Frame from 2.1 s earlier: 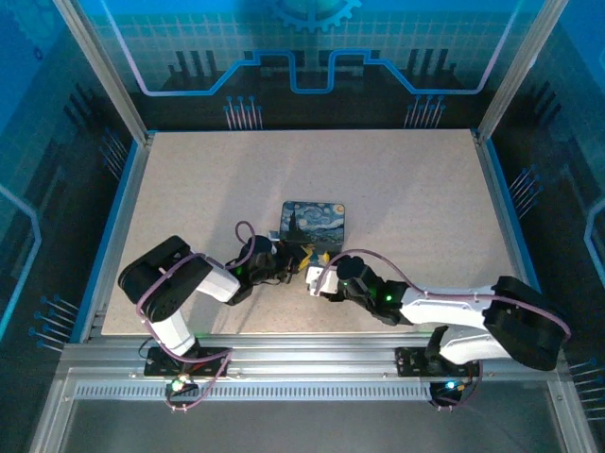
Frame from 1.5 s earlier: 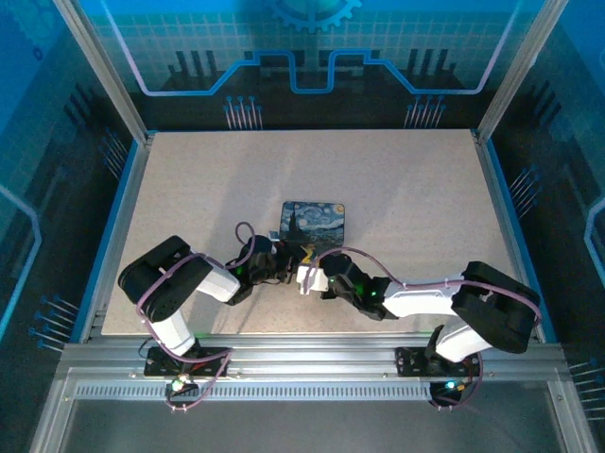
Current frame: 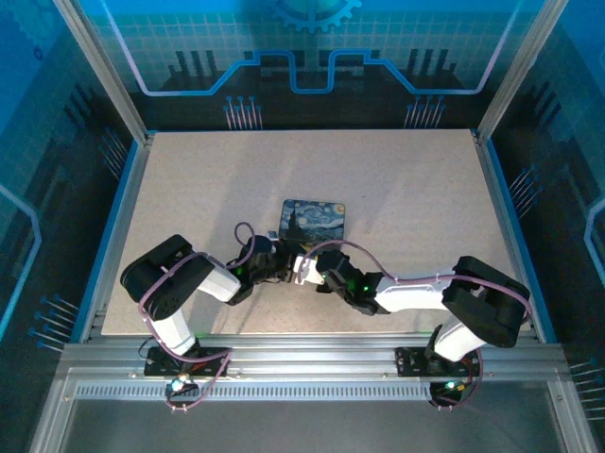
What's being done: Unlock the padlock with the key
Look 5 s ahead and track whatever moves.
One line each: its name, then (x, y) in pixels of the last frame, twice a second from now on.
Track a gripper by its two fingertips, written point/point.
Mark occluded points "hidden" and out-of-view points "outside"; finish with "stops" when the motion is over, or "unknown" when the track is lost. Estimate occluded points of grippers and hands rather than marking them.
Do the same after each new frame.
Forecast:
robot's left gripper: (309, 253)/(309, 253) (309, 252)/(309, 252) (309, 253)/(309, 253) (310, 255)/(310, 253) (306, 259)/(310, 249) (291, 251)/(301, 238) (265, 242)/(282, 229) (270, 228)/(291, 218) (275, 229)/(292, 222) (272, 236)/(288, 228) (272, 240)/(289, 232)
robot's right gripper: (317, 259)/(317, 259) (317, 259)/(317, 258) (318, 261)/(318, 260) (319, 263)/(319, 263) (321, 263)/(322, 263) (325, 264)/(326, 264) (324, 265)/(324, 265) (324, 264)/(327, 264) (323, 254)/(331, 254) (321, 238)/(330, 236) (322, 242)/(334, 238)

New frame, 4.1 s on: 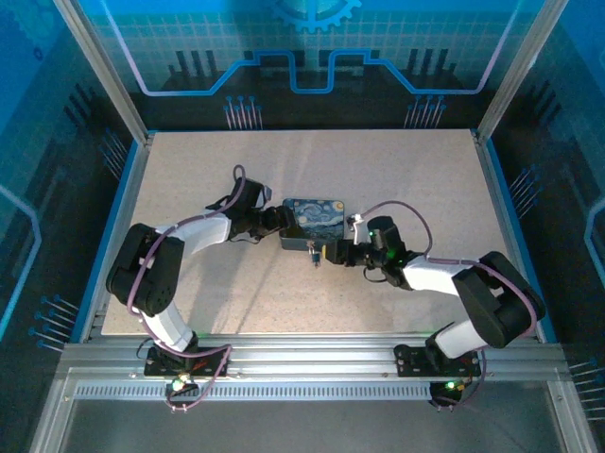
small silver key: (317, 264) (314, 263) (314, 262) (313, 262) (309, 261) (304, 259) stops
robot's left gripper: (275, 230)/(292, 222) (272, 238)/(288, 230) stops
robot's right gripper: (324, 249)/(332, 248) (320, 235)/(330, 232) (322, 246)/(335, 242) (315, 248)/(325, 245) (311, 248)/(319, 245) (310, 249)/(319, 246) (309, 247)/(316, 245) (311, 251)/(316, 249) (313, 251)/(316, 250) stops

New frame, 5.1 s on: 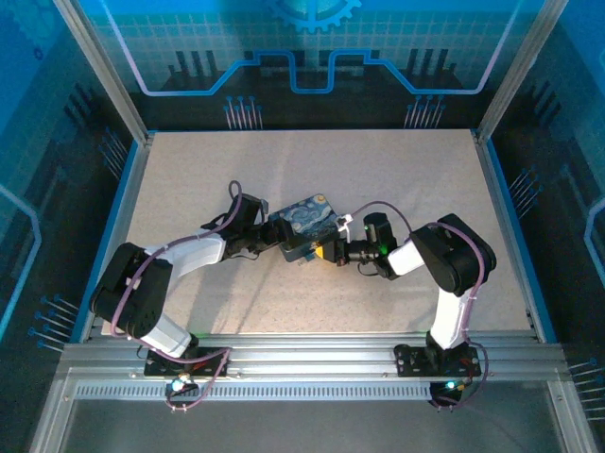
small blue padlock: (311, 256) (314, 256) (318, 252) (322, 256) (328, 271) (335, 286) (343, 299) (340, 301) (337, 297) stops
small silver key: (302, 262) (305, 262) (309, 258) (314, 262) (321, 276) (328, 291) (337, 306) (335, 308) (330, 304) (330, 301) (330, 299)
robot's left gripper: (273, 242)/(290, 234) (274, 242)/(291, 235) (274, 242)/(291, 235) (271, 245)/(291, 236) (257, 239)/(283, 229) (245, 242)/(270, 235) (240, 248)/(266, 241) stops
robot's right gripper: (318, 250)/(318, 250) (321, 249)/(321, 249) (324, 246)/(324, 246) (329, 243)/(329, 243) (335, 246)/(335, 245) (335, 276)/(336, 276) (349, 293)/(349, 293) (345, 294)/(346, 294) (342, 289)/(343, 289) (341, 286)/(344, 286) (345, 271)/(355, 271)

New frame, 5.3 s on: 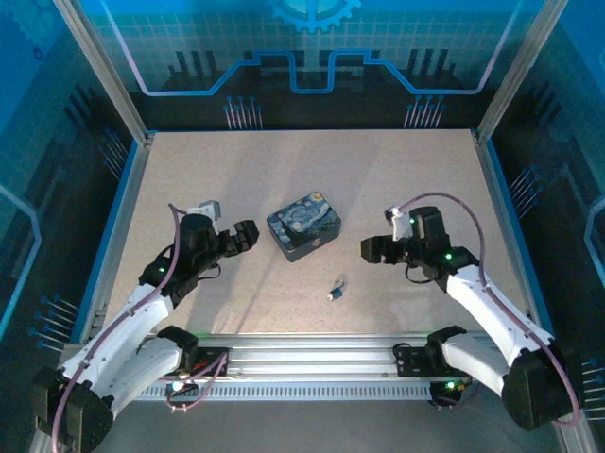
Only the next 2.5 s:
robot's left gripper: (223, 235)/(252, 226) (192, 218)/(225, 211) (187, 221)/(220, 217) (195, 213)/(227, 212) stops
robot's right gripper: (362, 246)/(381, 243) (392, 227)/(425, 225) (395, 219)/(427, 218) (389, 217)/(420, 212) stops

